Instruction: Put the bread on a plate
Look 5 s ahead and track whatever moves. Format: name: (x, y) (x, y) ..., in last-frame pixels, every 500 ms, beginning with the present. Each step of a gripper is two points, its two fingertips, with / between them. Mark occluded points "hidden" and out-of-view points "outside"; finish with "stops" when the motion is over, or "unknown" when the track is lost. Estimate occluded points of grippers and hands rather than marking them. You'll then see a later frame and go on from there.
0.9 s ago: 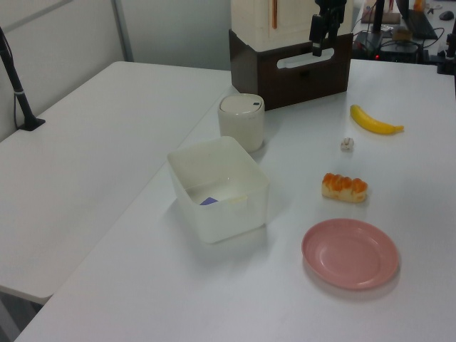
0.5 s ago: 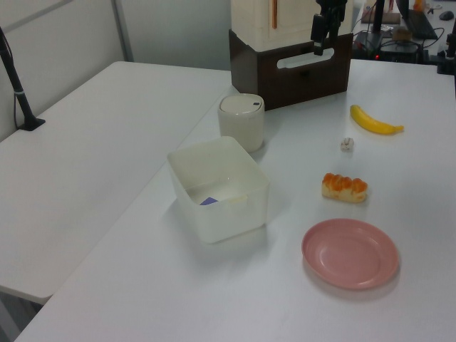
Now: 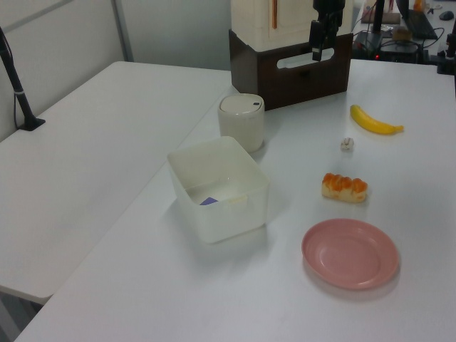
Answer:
bread roll: (344, 188) (344, 188) (344, 188) (344, 188) (344, 188) (344, 188) (344, 187) (336, 179) (347, 185) (358, 207) (354, 233)
gripper: (331, 48)/(318, 61) (336, 65)/(326, 79) (349, 131)/(345, 154) (345, 152)/(341, 178) (341, 154)/(338, 180) (343, 169)/(342, 197) (344, 175)/(343, 194) (338, 178)/(338, 183) (339, 170)/(339, 173) (359, 204)/(360, 210) (355, 175)/(358, 205)

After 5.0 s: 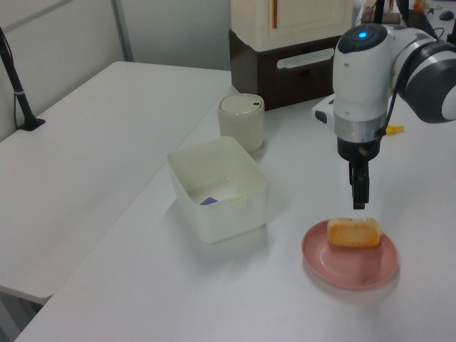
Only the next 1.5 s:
gripper: (355, 177)/(358, 206) (343, 109)/(333, 131) (343, 39)/(328, 54) (336, 39)/(320, 54)

